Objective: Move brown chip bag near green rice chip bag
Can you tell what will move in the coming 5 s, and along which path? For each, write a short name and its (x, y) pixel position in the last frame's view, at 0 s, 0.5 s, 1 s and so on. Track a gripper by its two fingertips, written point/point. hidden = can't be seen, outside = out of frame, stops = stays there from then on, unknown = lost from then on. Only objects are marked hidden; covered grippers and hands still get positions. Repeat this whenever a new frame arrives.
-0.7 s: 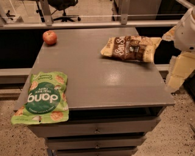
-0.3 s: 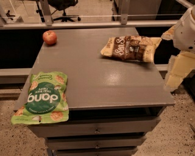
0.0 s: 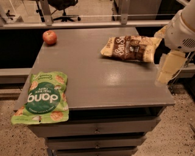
brown chip bag: (130, 49) (130, 49) (130, 49) (130, 49) (130, 49) (130, 48) (129, 47) (126, 45) (123, 44) (114, 48) (101, 55)
robot gripper: (160, 84)/(155, 36) (146, 74)/(147, 29) (137, 65)/(142, 23) (132, 59)/(139, 21) (130, 58)/(138, 24) (129, 56)/(134, 34) (128, 51)/(131, 36) (127, 46)/(129, 35) (125, 41)/(127, 34) (116, 44)/(118, 36) (104, 51)/(106, 43)

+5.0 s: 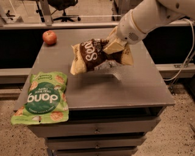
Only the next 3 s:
brown chip bag: (101, 55) (90, 63) (85, 67) (82, 69) (80, 72) stops
robot gripper: (104, 51)/(106, 43) (93, 57)/(96, 49) (87, 64)/(89, 53) (83, 69)/(85, 55) (80, 75)/(81, 57) (90, 76)/(89, 47) (100, 78)/(97, 38)

